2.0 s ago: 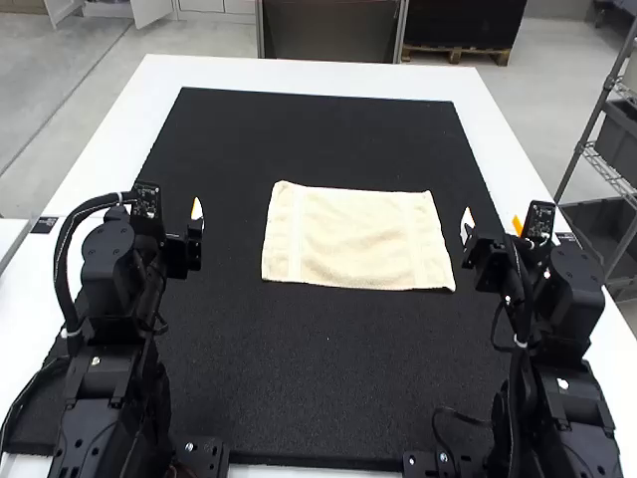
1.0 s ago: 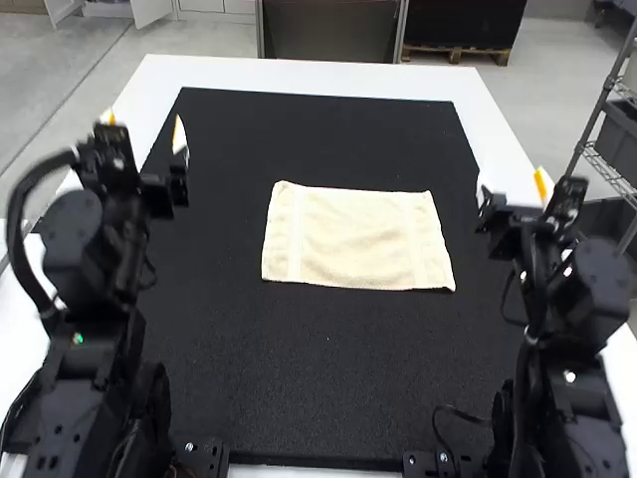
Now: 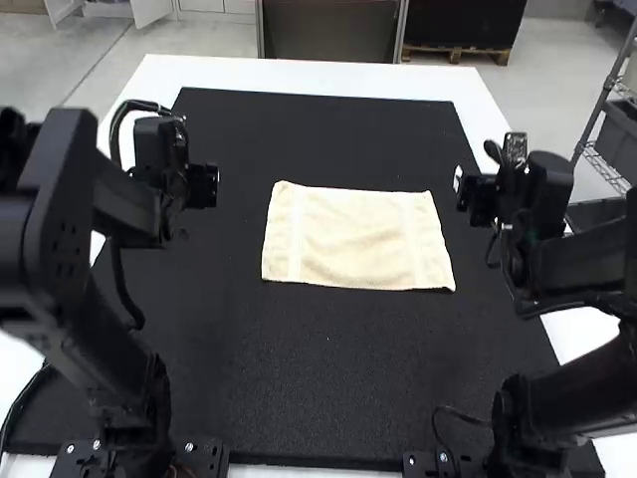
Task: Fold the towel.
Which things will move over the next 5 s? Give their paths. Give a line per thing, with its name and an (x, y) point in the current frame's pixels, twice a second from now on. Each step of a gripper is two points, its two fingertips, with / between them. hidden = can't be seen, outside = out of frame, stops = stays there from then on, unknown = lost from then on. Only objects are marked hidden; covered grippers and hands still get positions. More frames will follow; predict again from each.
robot's left gripper: (170, 166)/(213, 167) (212, 178)/(250, 181) (236, 193)/(269, 189) (240, 196)/(272, 193) (243, 194)/(274, 195) (255, 189)/(285, 193) (260, 187)/(289, 191) (261, 186)/(290, 189) (261, 182)/(290, 186) (262, 178)/(291, 181) (265, 184)/(293, 188)
robot's right gripper: (460, 169)/(502, 165) (449, 196)/(488, 191) (439, 191)/(476, 186) (429, 195)/(462, 192) (424, 197)/(456, 195) (422, 195)/(453, 193) (419, 191)/(449, 190) (417, 188)/(446, 186) (414, 192)/(442, 191) stops

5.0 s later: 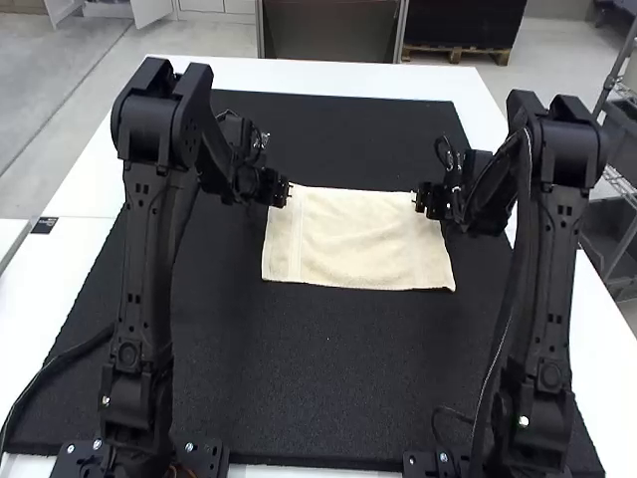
robot's left gripper: (265, 184)/(293, 188) (268, 190)/(293, 193) (268, 190)/(292, 193) (268, 190)/(292, 193) (277, 192)/(282, 193) (280, 188)/(280, 188) (280, 189)/(280, 189) (280, 178)/(280, 178) (277, 172)/(278, 172) (272, 180)/(272, 180) (270, 180)/(270, 180)
robot's right gripper: (412, 192)/(440, 190) (415, 193)/(438, 191) (415, 194)/(437, 191) (411, 194)/(436, 191) (421, 194)/(432, 192) (425, 193)/(425, 193) (423, 190)/(423, 190) (426, 186)/(426, 186) (430, 176)/(430, 176) (432, 185)/(432, 185) (443, 187)/(443, 187)

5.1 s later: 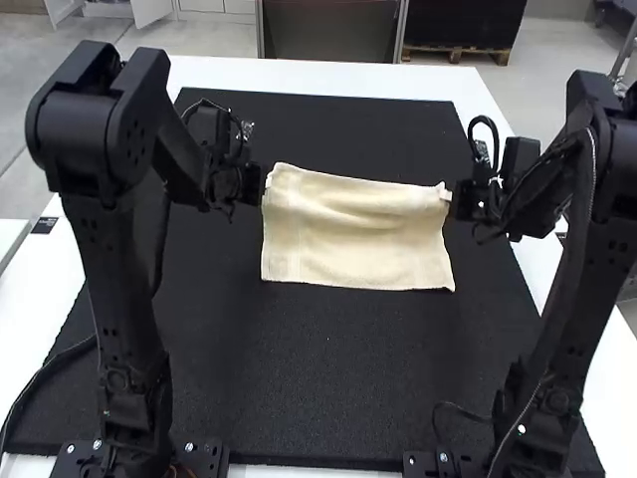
cream towel: (354, 230) (355, 235) (356, 241) (356, 248) (356, 256) (355, 260) stops
robot's left gripper: (269, 180)/(269, 180) (266, 186)/(266, 186) (264, 196)/(264, 196) (262, 213)/(262, 213) (261, 223)/(261, 223) (256, 234)/(262, 235) (249, 229)/(268, 235) (243, 222)/(275, 232) (243, 221)/(275, 231) (243, 219)/(275, 230) (238, 216)/(270, 226)
robot's right gripper: (444, 188)/(444, 188) (444, 192)/(444, 192) (452, 201)/(452, 201) (453, 218)/(453, 218) (450, 234)/(450, 234) (449, 247)/(450, 247) (445, 250)/(464, 246) (439, 261)/(468, 254) (436, 266)/(465, 258) (436, 261)/(462, 255) (433, 259)/(459, 252)

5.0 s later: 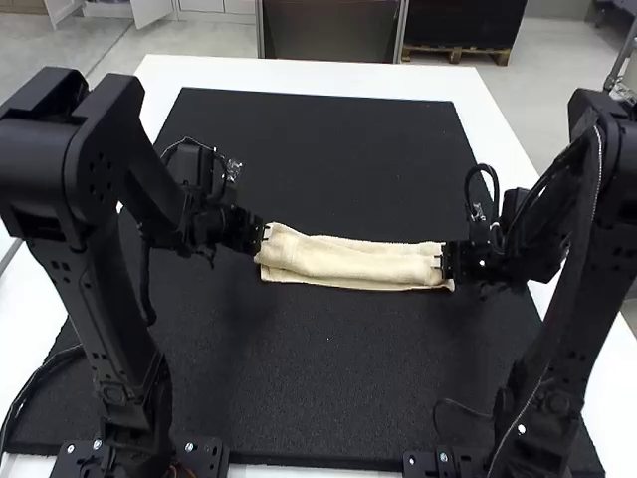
cream towel: (354, 261) (354, 261) (354, 261) (354, 261) (352, 261) (348, 260) (341, 257) (334, 254) (326, 252) (317, 251) (306, 248)
robot's left gripper: (238, 216)/(270, 226) (238, 216)/(270, 226) (238, 216)/(271, 225) (238, 215)/(270, 225) (238, 215)/(271, 224) (238, 215)/(271, 224) (208, 201)/(243, 204) (200, 208)/(235, 209) stops
robot's right gripper: (433, 259)/(459, 252) (431, 258)/(457, 251) (430, 258)/(456, 251) (429, 256)/(456, 251) (425, 256)/(431, 255) (427, 254)/(427, 254) (432, 229)/(432, 229) (409, 217)/(409, 217) (359, 202)/(359, 202) (324, 206)/(324, 206) (296, 200)/(296, 200)

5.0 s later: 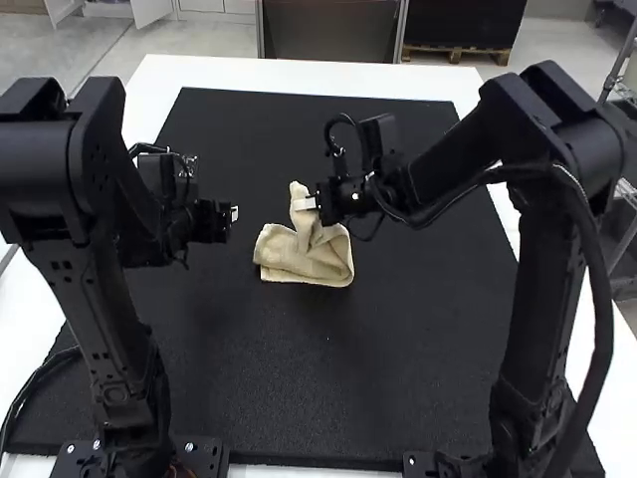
robot's right gripper: (296, 200)/(296, 200) (287, 203)/(287, 203) (269, 212)/(285, 202) (278, 199)/(278, 199) (282, 207)/(282, 207) (285, 237)/(285, 237) (288, 261)/(288, 261) (284, 231)/(284, 231) (283, 203)/(283, 203) (286, 237)/(286, 237) (285, 248)/(286, 248)

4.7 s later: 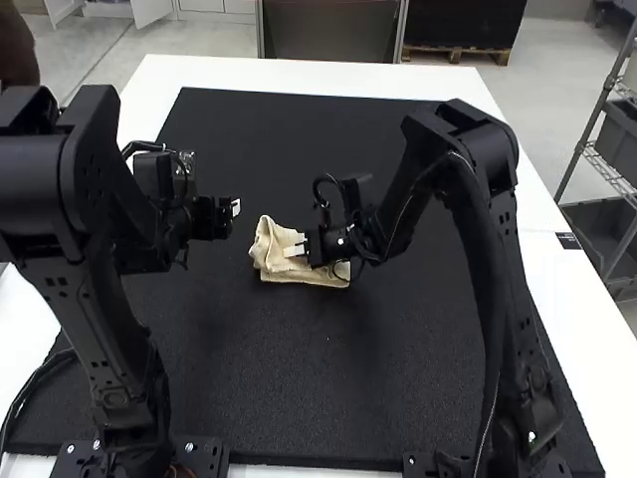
robot's left gripper: (203, 204)/(238, 201) (204, 203)/(238, 201) (203, 202)/(238, 200) (204, 172)/(239, 171) (207, 84)/(249, 90) (184, 54)/(234, 62) (167, 65)/(221, 73) (150, 71)/(210, 83) (143, 83)/(205, 95) (145, 100)/(205, 111) (149, 112)/(208, 124)
robot's right gripper: (286, 250)/(286, 250) (284, 229)/(284, 229) (305, 158)/(305, 158) (347, 123)/(347, 123) (420, 86)/(420, 86) (438, 96)/(438, 96) (429, 120)/(451, 101) (445, 121)/(476, 94) (457, 120)/(494, 83) (475, 127)/(526, 80) (487, 119)/(543, 87)

